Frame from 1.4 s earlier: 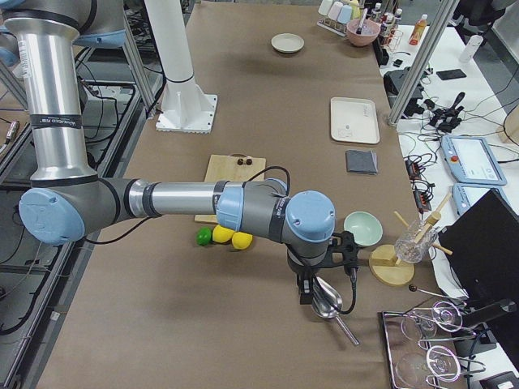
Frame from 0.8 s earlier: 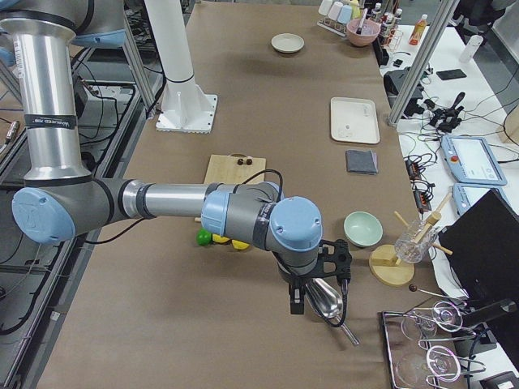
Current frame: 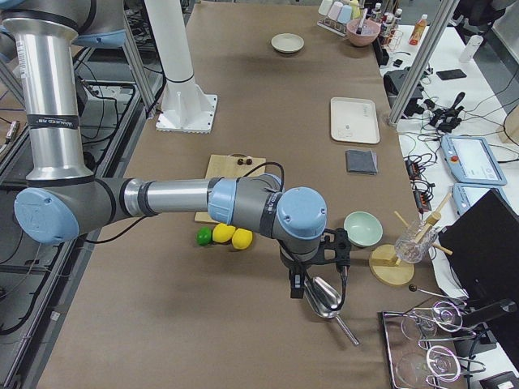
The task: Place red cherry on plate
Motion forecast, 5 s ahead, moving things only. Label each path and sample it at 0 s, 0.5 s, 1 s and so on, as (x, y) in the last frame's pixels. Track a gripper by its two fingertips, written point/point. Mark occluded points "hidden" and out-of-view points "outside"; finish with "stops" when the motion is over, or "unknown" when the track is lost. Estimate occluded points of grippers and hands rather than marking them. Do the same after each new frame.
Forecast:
robot's left gripper: (296, 1)/(294, 3) (295, 6)/(293, 5) (291, 8)/(288, 8) (290, 11)/(287, 10) (289, 14)/(285, 13) (289, 15)/(285, 15) (295, 19)/(291, 20) (297, 23)/(292, 25) (296, 23)/(291, 26) (294, 25)/(290, 26) (293, 27)/(289, 28)
robot's right gripper: (296, 255)/(297, 289) (301, 248)/(302, 282) (303, 245)/(304, 278) stops

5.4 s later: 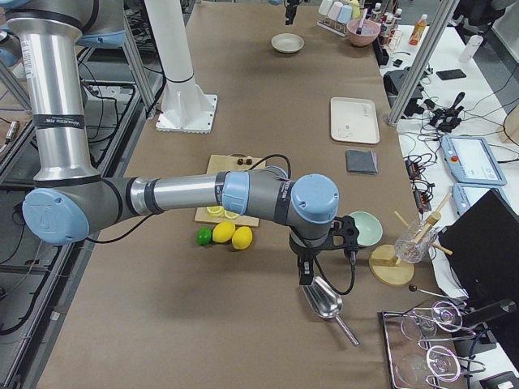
robot's left gripper: (287, 26)/(283, 27) (276, 21)/(273, 21) (280, 16)/(280, 17) (289, 19)/(290, 21) (288, 32)/(287, 35) (286, 33)/(284, 36) (285, 34)/(282, 37) (284, 35)/(282, 37) (284, 36)/(283, 37) (284, 36)/(284, 37) (288, 33)/(288, 33)

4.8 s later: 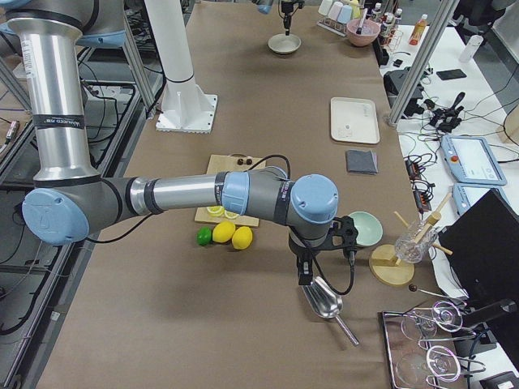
round cream plate: (284, 43) (298, 41) (312, 39) (305, 56) (291, 80) (282, 96) (275, 110) (274, 112) hidden hidden hidden
robot's left gripper: (285, 36)/(285, 36) (296, 29)/(296, 29) (310, 30)/(310, 30) (307, 48)/(307, 48) (290, 67)/(290, 67) (278, 85)/(278, 86) (275, 97)/(275, 97) (274, 99)/(274, 99) (273, 95)/(273, 98) (279, 68)/(278, 73) (288, 40)/(286, 44)
robot's right gripper: (302, 244)/(303, 277) (301, 244)/(302, 277) (300, 245)/(301, 278) (300, 246)/(300, 279) (300, 246)/(300, 279) (299, 246)/(299, 279) (295, 249)/(294, 283) (292, 250)/(290, 283) (291, 248)/(290, 282) (291, 230)/(290, 263) (288, 195)/(288, 225)

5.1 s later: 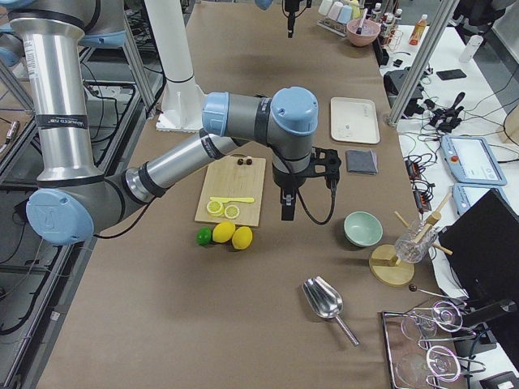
robot's left gripper: (288, 37)/(287, 41) (287, 23)/(286, 27) (281, 16)/(280, 19) (278, 15)/(277, 18) (278, 12)/(277, 15) stops
robot's right gripper: (288, 190)/(287, 220) (282, 169)/(283, 196) (271, 156)/(272, 180) (261, 129)/(260, 149) (249, 122)/(247, 138) (244, 129)/(244, 144) (249, 141)/(250, 156) (249, 148)/(249, 162) (246, 152)/(246, 166) (244, 155)/(243, 169) (243, 158)/(243, 165)

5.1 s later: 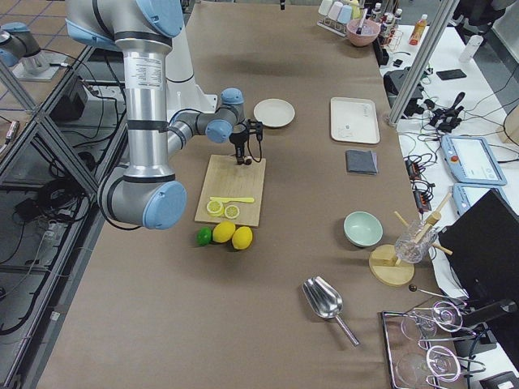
pair of dark red cherries: (244, 161) (246, 154) (251, 143) (265, 125) (276, 102) (275, 89) (277, 90) (280, 97) (280, 104) (277, 108) (273, 112)
robot's right gripper: (243, 159)/(242, 164) (242, 157)/(242, 159) (248, 144)/(248, 146) (262, 125)/(262, 128) (276, 96)/(276, 99) (272, 85)/(272, 87) (275, 90)/(274, 92) (282, 99)/(282, 101) (280, 105)/(279, 106) (273, 110)/(273, 111) (271, 112)/(271, 114)

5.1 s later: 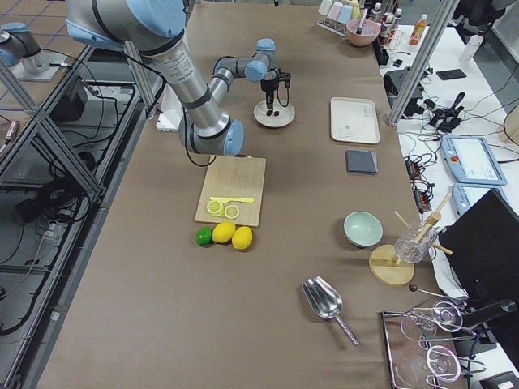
robot's left gripper: (273, 5)/(273, 8) (273, 5)/(273, 8) (273, 6)/(274, 9) (278, 8)/(278, 11) (281, 12)/(279, 15) (278, 17)/(274, 20) (276, 16)/(273, 19) (293, 6)/(293, 8) outside outside outside
robot's right gripper: (271, 111)/(271, 114) (278, 95)/(277, 106) (286, 93)/(285, 106) (300, 144)/(303, 162) (292, 189)/(294, 212) (281, 193)/(286, 218) (281, 209)/(286, 236) (302, 210)/(307, 237) (307, 201)/(312, 227) (294, 197)/(300, 223) (288, 202)/(294, 228)

